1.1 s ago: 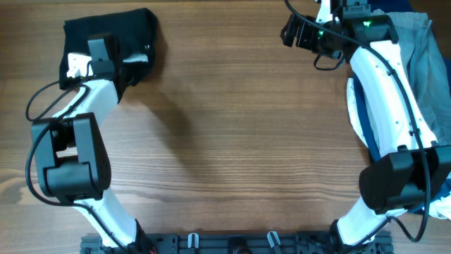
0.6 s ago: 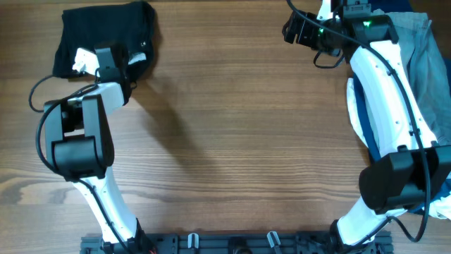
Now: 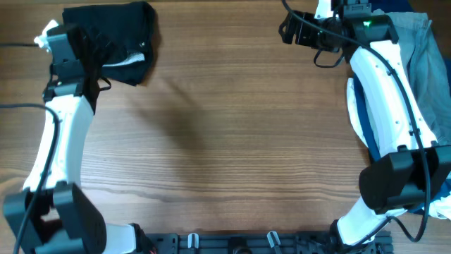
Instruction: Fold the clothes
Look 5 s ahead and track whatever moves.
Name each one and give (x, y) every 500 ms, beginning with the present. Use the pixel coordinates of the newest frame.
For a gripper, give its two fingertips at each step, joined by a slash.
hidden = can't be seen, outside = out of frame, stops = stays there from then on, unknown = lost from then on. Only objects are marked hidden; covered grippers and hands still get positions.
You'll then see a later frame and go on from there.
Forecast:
folded black garment: (106, 42) (98, 43) (82, 43) (77, 44) stops
robot's left gripper: (79, 62)/(103, 36) (110, 55)/(140, 49) (79, 58)/(109, 55) (76, 50)/(114, 43) (82, 52)/(119, 44) (82, 52)/(119, 44) (82, 52)/(120, 44) (82, 52)/(120, 44) (71, 62)/(113, 53) (82, 116)/(121, 107) (93, 134)/(130, 126)
robot's right gripper: (281, 29)/(313, 36) (281, 33)/(313, 38) (281, 32)/(314, 38) outside (357, 73)/(424, 46) (295, 132)/(333, 110) (295, 141)/(332, 125) (302, 138)/(340, 125) stops

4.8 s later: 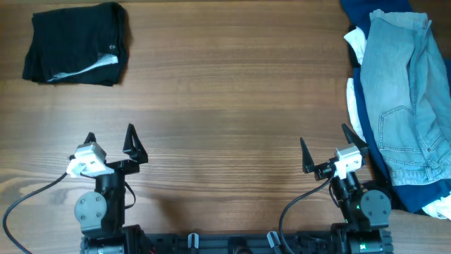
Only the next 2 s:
robot's left gripper: (93, 133)/(130, 125) (93, 134)/(129, 126) (103, 139)/(136, 131) stops

